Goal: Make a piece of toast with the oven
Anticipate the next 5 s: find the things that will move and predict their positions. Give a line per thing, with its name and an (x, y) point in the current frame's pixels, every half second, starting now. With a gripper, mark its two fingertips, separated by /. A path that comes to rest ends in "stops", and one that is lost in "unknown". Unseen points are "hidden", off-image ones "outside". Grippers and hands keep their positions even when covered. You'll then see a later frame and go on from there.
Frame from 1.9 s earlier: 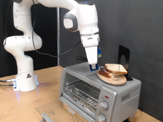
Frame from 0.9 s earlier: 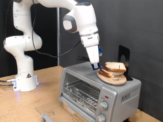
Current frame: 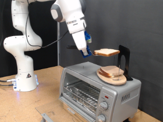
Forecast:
slice of white bread: (107, 52) (101, 53) (93, 54) (80, 58) (71, 61) (67, 69) (63, 87) (63, 92) (66, 91) (72, 93) (79, 92)
spatula with blue grip block: (87, 51) (81, 51) (72, 53) (59, 57) (51, 60) (47, 68) (43, 84) (43, 89) (46, 88) (53, 90) (57, 89)
gripper: (86, 54)/(86, 52) (77, 54)/(78, 51) (72, 57)/(73, 55) (56, 60)/(58, 57) (47, 63)/(50, 60) (44, 69)/(46, 66) (40, 87)/(43, 83) (40, 93)/(43, 89) (44, 92)/(45, 88) (52, 94)/(52, 89) (65, 90)/(63, 87)

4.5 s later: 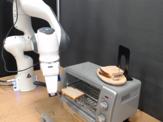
slice of white bread: (72, 93) (79, 92) (86, 91) (91, 91) stops
spatula with blue grip block: (53, 90) (57, 89) (61, 87) (63, 86) (58, 85) (52, 84) (45, 77) (48, 73) (60, 64) (71, 56) (77, 53)
gripper: (52, 94)/(52, 89) (65, 90)/(63, 87) (66, 89)/(64, 85) (61, 89)/(60, 85) (54, 88)/(55, 85) (51, 88)/(51, 84) (42, 80)/(43, 76) (45, 77)/(46, 74) (59, 65)/(58, 62) (70, 59)/(69, 56) (77, 54)/(75, 52)

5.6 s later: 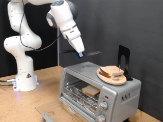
spatula with blue grip block: (81, 53) (83, 60) (83, 64) stops
gripper: (81, 56)/(79, 54) (82, 62)/(80, 60) (84, 67)/(80, 62) (83, 62)/(79, 57) (77, 58)/(74, 53) (66, 58)/(63, 53) (48, 60)/(46, 54) (39, 61)/(39, 55) (32, 67)/(41, 58) (34, 66)/(44, 54) (26, 75)/(38, 62)

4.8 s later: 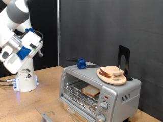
glass oven door with grey handle: (63, 115) (63, 115) (63, 115) (63, 115) (63, 115) (63, 115) (63, 115) (63, 115) (63, 113) (64, 109) (67, 102)
gripper: (30, 71)/(41, 58) (23, 80)/(34, 67) (23, 86)/(32, 72) (24, 89)/(33, 74) (21, 95)/(30, 80) (18, 106)/(27, 91) (21, 115)/(31, 100) (34, 116)/(42, 101) (43, 111)/(49, 97) (43, 97)/(46, 82) (49, 91)/(52, 75)

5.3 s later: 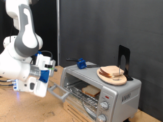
glass oven door with grey handle: (70, 99) (80, 93) stops
gripper: (53, 87)/(56, 72) (66, 81)/(67, 67) (59, 80)/(62, 65) (55, 76)/(57, 61) (54, 80)/(55, 64) (58, 85)/(59, 69) (63, 91)/(65, 74) (69, 102)/(71, 84) (78, 106)/(77, 87) (86, 120)/(86, 103) outside/(90, 111)

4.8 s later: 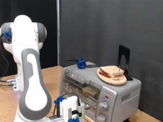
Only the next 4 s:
gripper: outside/(89, 108) outside/(91, 114) outside/(97, 114) outside/(101, 111) outside/(102, 110) (99, 121)/(99, 114) (99, 120)/(99, 118) stops

